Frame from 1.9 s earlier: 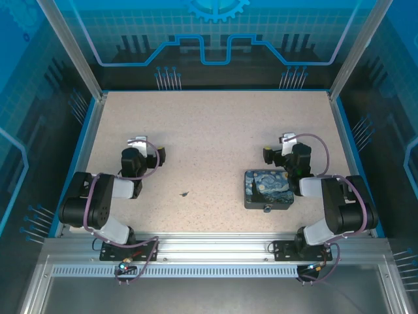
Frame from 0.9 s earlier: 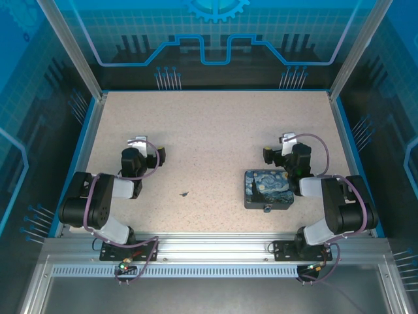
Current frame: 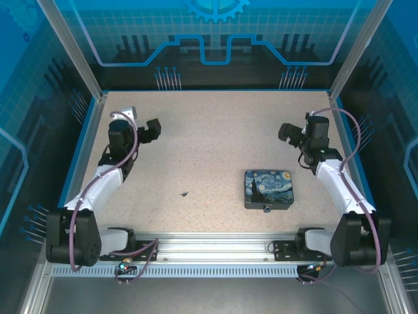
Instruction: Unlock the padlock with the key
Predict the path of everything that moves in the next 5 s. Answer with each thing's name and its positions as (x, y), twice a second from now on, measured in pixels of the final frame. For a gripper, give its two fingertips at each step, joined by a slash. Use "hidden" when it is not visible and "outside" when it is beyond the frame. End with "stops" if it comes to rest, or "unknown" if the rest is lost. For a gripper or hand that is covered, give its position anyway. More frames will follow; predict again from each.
Starry Night tin box: (268, 189) (268, 189) (259, 187) (239, 178) (226, 172) (224, 168) (223, 164) stops
small metal padlock: (267, 209) (267, 209) (255, 206) (238, 197) (226, 190) (223, 186) (223, 182) stops
robot's left gripper: (133, 125)/(155, 121) (189, 159)/(209, 157) (212, 178)/(232, 175) (202, 178)/(220, 170) (202, 172)/(218, 163) (198, 161)/(214, 151) (199, 160)/(215, 150) (195, 160)/(211, 150) (170, 156)/(185, 143) (165, 184)/(176, 165) (160, 190)/(169, 169)
robot's right gripper: (286, 129)/(308, 137) (284, 172)/(304, 186) (264, 185)/(284, 197) (243, 168)/(263, 180) (229, 160)/(248, 173) (225, 152)/(243, 166) (228, 147)/(244, 162) (236, 140)/(252, 157) (229, 142)/(251, 148) (208, 166)/(227, 164) (195, 181)/(206, 175)

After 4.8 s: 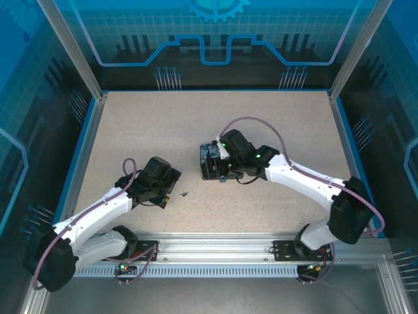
robot's left gripper: (168, 197)/(178, 178) (147, 177)/(155, 156) (138, 172)/(144, 150) (139, 170)/(144, 148) (139, 170)/(143, 148) (139, 170)/(143, 148) (140, 170)/(144, 148) (165, 168)/(173, 148) (175, 166)/(184, 147) (179, 168)/(189, 149) (180, 167)/(189, 148)
robot's right gripper: (204, 171)/(219, 168) (184, 193)/(192, 185) (179, 193)/(184, 187) (181, 196)/(185, 190) (182, 198)/(186, 192) (184, 195)/(184, 195) (184, 190)/(184, 190) (204, 162)/(204, 162) (224, 175)/(224, 175) (222, 196)/(232, 194) (223, 205)/(233, 200)

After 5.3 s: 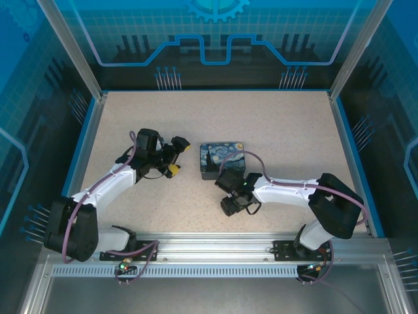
robot's left gripper: (180, 166)/(190, 147) (180, 166)/(190, 147) (180, 166)/(190, 147) (180, 166)/(190, 147) (180, 166)/(190, 147) (180, 167)/(189, 147) (186, 166)/(195, 148) (204, 158)/(209, 149) (218, 157)/(221, 151) (223, 151)/(224, 147) (224, 150)/(225, 148)
robot's right gripper: (228, 209)/(239, 203) (228, 208)/(236, 204) (228, 207)/(233, 203) (226, 204)/(226, 204) (223, 200)/(223, 200) (225, 199)/(225, 199) (226, 176)/(226, 176) (230, 154)/(230, 154) (228, 146)/(229, 146) stops

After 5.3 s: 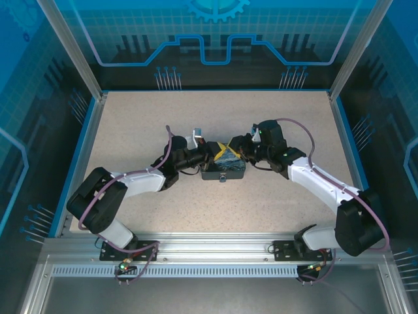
small silver key: (227, 147) (230, 140) (234, 138) (232, 145) (234, 141) stops
robot's left gripper: (225, 149)/(225, 148) (227, 141)/(227, 141) (231, 138)/(231, 138) (229, 145)/(229, 145) (231, 142)/(231, 142) (232, 141)/(232, 141) (232, 143)/(232, 143) (226, 146)/(230, 138) (225, 145)/(228, 136) (230, 147)/(233, 138) (235, 145)/(237, 138)
robot's right gripper: (229, 145)/(232, 149) (248, 137)/(256, 145) (245, 141)/(252, 146) (243, 142)/(249, 146) (239, 140)/(243, 143) (235, 141)/(237, 143) (236, 142)/(236, 142) (240, 145)/(240, 145) (238, 147)/(238, 147) (240, 143)/(240, 143) (238, 143)/(238, 143)

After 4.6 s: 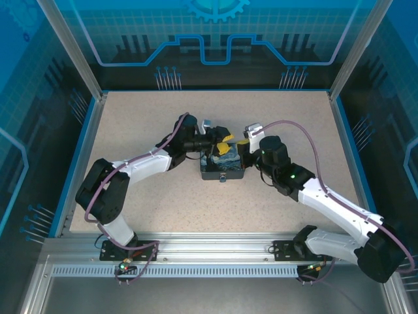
small silver key: (238, 143) (236, 143) (236, 142) (237, 141) (237, 139) (229, 136) stops
robot's left gripper: (231, 146)/(234, 137) (236, 145)/(238, 138) (237, 142)/(237, 140) (237, 140)/(237, 140) (237, 136)/(238, 136) (226, 132)/(226, 132) (227, 128)/(227, 128) stops
robot's right gripper: (239, 143)/(240, 143) (238, 143)/(238, 143) (238, 143)/(238, 143) (239, 143)/(249, 139) (252, 143)/(263, 148) (246, 139)/(248, 148) (238, 130)/(240, 136) (232, 125)/(233, 129) (231, 129)/(231, 132) (229, 131)/(229, 133) (229, 132)/(229, 133)

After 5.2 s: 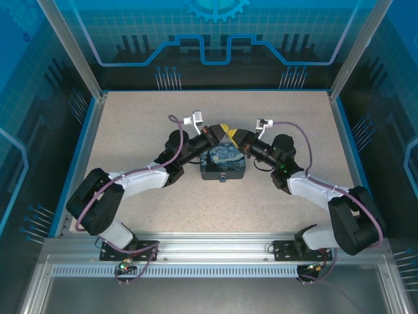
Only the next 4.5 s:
Starry Night tin box: (223, 161) (223, 161) (223, 161) (223, 161) (223, 161) (223, 161) (223, 159) (224, 157) (225, 154) (227, 153)
small metal padlock: (223, 179) (223, 179) (223, 179) (223, 179) (223, 179) (223, 179) (222, 177) (222, 175) hidden (229, 171)
small silver key: (229, 133) (229, 133) (234, 138) (240, 144) (244, 152) (245, 154) (244, 153) stops
robot's left gripper: (227, 128)/(227, 127) (228, 127)/(228, 127) (217, 126)/(222, 120) (204, 154)/(216, 149) (206, 192)/(221, 193) (211, 186)/(225, 187) (217, 180)/(230, 182) (216, 175)/(230, 179) (220, 172)/(233, 178) (226, 170)/(238, 173)
robot's right gripper: (229, 132)/(229, 133) (230, 132)/(230, 132) (236, 138)/(236, 138) (243, 152)/(243, 152) (248, 154)/(248, 154) (249, 155)/(249, 155) (247, 157)/(247, 157) (245, 154)/(245, 154) stops

